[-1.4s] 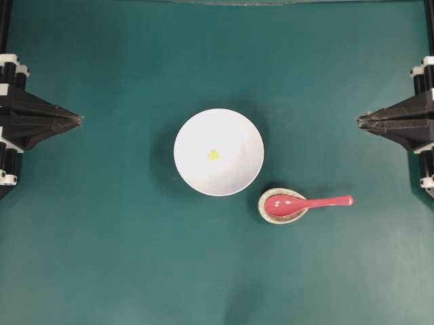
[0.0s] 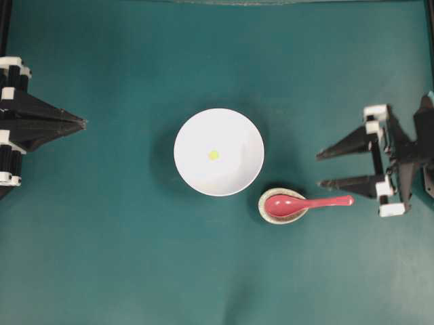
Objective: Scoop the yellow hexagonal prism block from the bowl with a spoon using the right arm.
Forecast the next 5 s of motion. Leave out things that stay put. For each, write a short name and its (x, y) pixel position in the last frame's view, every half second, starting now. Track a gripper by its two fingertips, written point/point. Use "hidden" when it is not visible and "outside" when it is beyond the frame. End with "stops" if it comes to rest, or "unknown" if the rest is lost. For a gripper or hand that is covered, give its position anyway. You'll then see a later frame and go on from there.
red soup spoon: (307, 204) (307, 204) (307, 204) (307, 204) (307, 204) (307, 204) (306, 204) (305, 205) (300, 193) (282, 160) (259, 147)
robot's right gripper: (327, 192)/(321, 148) (327, 217)/(319, 176) (323, 221)/(317, 183) (319, 218)/(314, 180) (318, 217)/(314, 181) (319, 222)/(314, 186) (318, 218)/(314, 190) (317, 217)/(314, 193) (317, 211)/(313, 186) (292, 171)/(292, 145) (270, 158)/(271, 134)

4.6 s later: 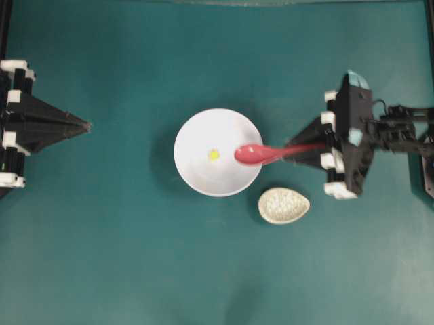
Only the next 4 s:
red soup spoon: (278, 152) (254, 146) (251, 150) (248, 151) (232, 145) (224, 141) (224, 140) (233, 134) (250, 126)
yellow hexagonal block: (214, 155) (214, 155) (214, 155) (213, 155) (196, 149) (189, 144) (192, 142) (198, 134) (218, 125)
robot's right gripper: (288, 164)/(289, 139) (265, 158)/(267, 135) (265, 162)/(266, 138) (255, 161)/(256, 138) (234, 155)/(235, 132) (226, 151)/(228, 128) (228, 150)/(230, 126) (235, 151)/(237, 125) (270, 139)/(272, 110)

